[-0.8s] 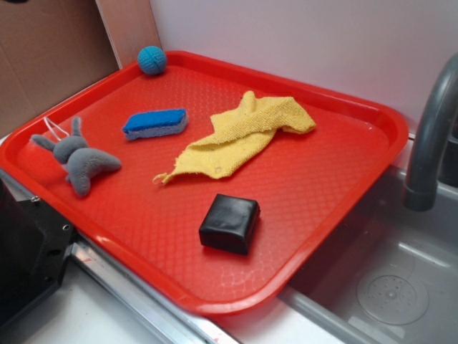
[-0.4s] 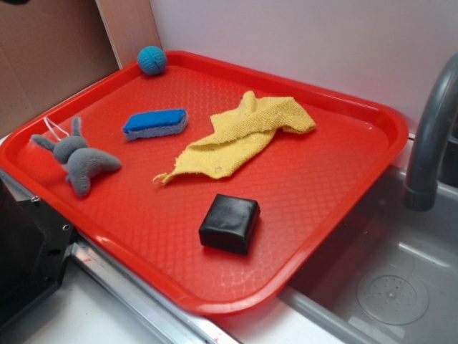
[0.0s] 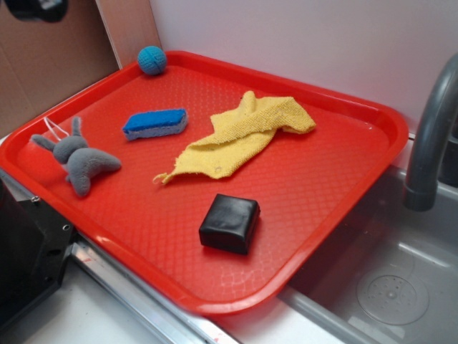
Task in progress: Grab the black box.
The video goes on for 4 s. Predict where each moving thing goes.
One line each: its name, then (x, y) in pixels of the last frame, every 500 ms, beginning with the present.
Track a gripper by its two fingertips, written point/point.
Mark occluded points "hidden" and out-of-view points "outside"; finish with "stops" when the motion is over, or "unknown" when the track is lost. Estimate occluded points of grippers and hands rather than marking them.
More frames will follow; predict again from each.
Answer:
black box: (230, 224) (230, 224) (230, 224) (230, 224) (227, 223) (226, 221) (224, 221) (193, 149) (162, 77)
robot's right gripper: outside/(48, 20) (54, 64)/(119, 53) (152, 132)/(218, 132) (205, 191)/(271, 198) (203, 209)/(266, 218) (212, 213)/(270, 228) (215, 217)/(269, 233) (201, 176)/(254, 191) (125, 31)/(174, 33)

